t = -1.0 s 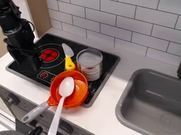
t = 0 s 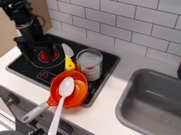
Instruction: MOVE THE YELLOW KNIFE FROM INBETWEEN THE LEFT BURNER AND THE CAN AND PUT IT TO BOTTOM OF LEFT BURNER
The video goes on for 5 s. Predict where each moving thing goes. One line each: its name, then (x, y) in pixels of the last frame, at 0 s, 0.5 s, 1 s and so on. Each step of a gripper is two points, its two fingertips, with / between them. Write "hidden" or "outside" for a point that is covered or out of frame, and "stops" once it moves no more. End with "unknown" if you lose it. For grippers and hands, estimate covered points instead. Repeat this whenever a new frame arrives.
yellow-handled toy knife: (68, 57) (68, 57) (68, 57) (68, 57) (68, 57) (69, 57) (69, 57) (50, 54) (32, 59) (27, 63) (22, 68)
black robot gripper: (30, 61)/(50, 60) (38, 60)/(60, 57) (45, 62)/(66, 58) (50, 63)/(71, 58) (55, 63)/(76, 57) (59, 65)/(76, 60) (64, 64)/(74, 61) (43, 58)/(54, 58) (23, 62)/(34, 63) (20, 68)/(31, 68) (16, 74)/(28, 72)

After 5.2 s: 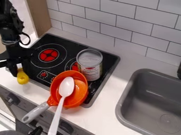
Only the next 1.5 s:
yellow-handled toy knife: (20, 70) (19, 72) (18, 75) (18, 77)
black robot gripper: (15, 76)/(27, 73) (14, 70)/(29, 68) (12, 63)/(31, 63) (11, 57)/(33, 59)

